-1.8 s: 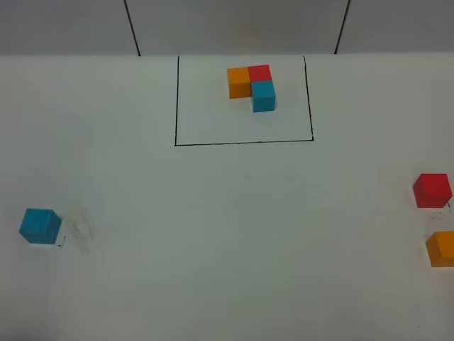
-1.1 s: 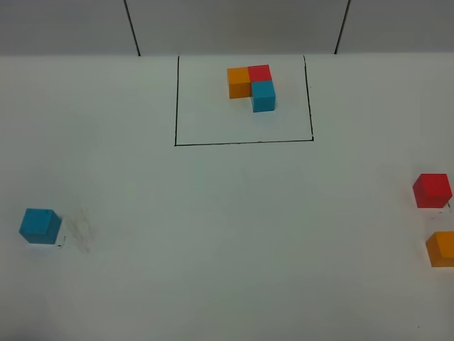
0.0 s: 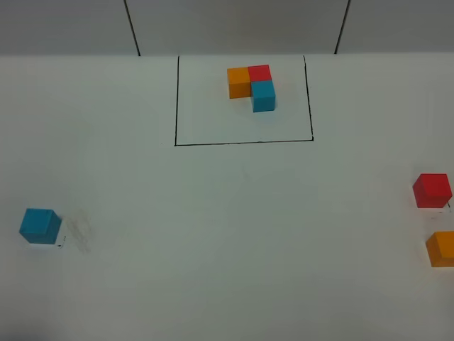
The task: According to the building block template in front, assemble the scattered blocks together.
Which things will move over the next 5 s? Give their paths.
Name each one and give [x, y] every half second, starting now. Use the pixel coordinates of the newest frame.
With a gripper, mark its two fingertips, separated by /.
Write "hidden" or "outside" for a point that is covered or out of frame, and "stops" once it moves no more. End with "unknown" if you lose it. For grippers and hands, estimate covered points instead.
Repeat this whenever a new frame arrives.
blue block: [40, 226] [40, 226] [40, 226] [40, 226] [40, 226] [40, 226] [40, 226] [40, 226] [52, 196] [108, 190] [135, 183]
left gripper: outside outside outside [23, 222]/[1, 223] [47, 229]/[4, 230] [62, 232]/[9, 233] [62, 230]/[17, 230] [57, 229]/[23, 229] [66, 201]/[37, 197] [120, 209]/[103, 181] [146, 201]/[133, 171]

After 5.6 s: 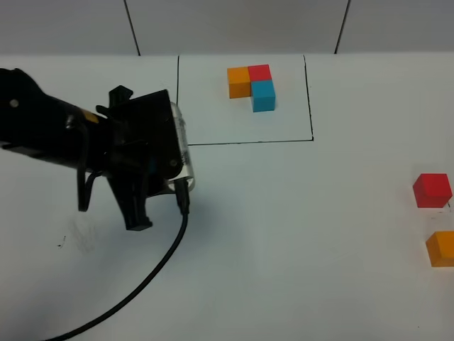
blue block: [159, 173] [222, 189] [243, 205] [246, 210] [253, 219] [257, 217] [260, 215] stops
left gripper: [169, 189]/[160, 161] [228, 207]/[221, 177] [247, 221]/[242, 191] [250, 226]/[245, 196] [256, 234]/[252, 204] [261, 232]/[256, 202] [264, 230]/[259, 200] [265, 229]/[259, 200] [267, 234]/[259, 195] [263, 242]/[257, 187] [255, 233]/[252, 180]

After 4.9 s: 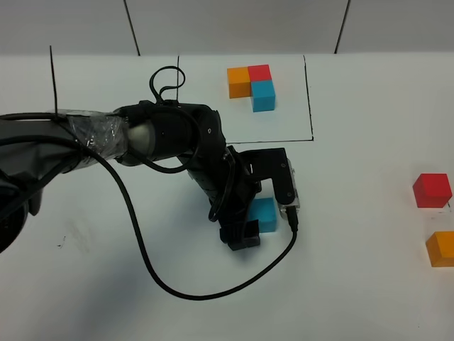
left gripper: [253, 241]/[251, 187] [251, 203]/[248, 156] [247, 180]/[234, 143] [244, 173]/[203, 163] [198, 154]/[159, 144] [135, 145]/[94, 137] [24, 182]/[1, 178] outside outside outside outside

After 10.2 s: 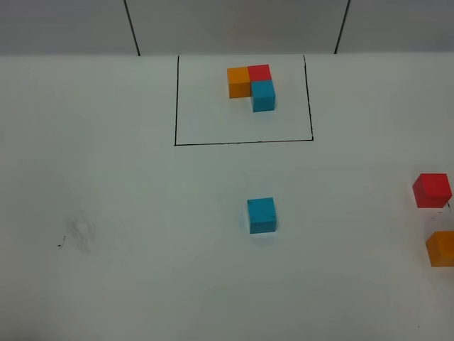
red block: [432, 190] [432, 190] [432, 190] [432, 190] [432, 190] [432, 186] [433, 171] [415, 142] [355, 108] [307, 118] [270, 126]
right gripper: outside [444, 193]/[453, 183] [423, 196]/[453, 186] [414, 195]/[453, 186] [414, 199]/[452, 192] [417, 192]/[447, 187] [420, 177]/[449, 171] [402, 148]/[430, 141] [344, 115]/[370, 108] [296, 126]/[322, 119] [259, 134]/[285, 128]

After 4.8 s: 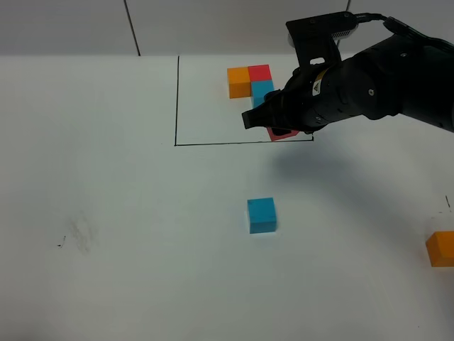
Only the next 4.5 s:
red block: [282, 123] [258, 130] [240, 142] [243, 157] [254, 162] [258, 175] [260, 179] [263, 180] [264, 183] [260, 186]
right gripper: [271, 131]/[297, 125] [246, 136]/[273, 131] [226, 147]/[255, 143] [227, 163]/[257, 158] [237, 168]/[268, 163] [241, 177]/[272, 174] [242, 181]/[274, 178] [245, 182]/[278, 178] [245, 185]/[279, 181] [242, 188]/[275, 185]

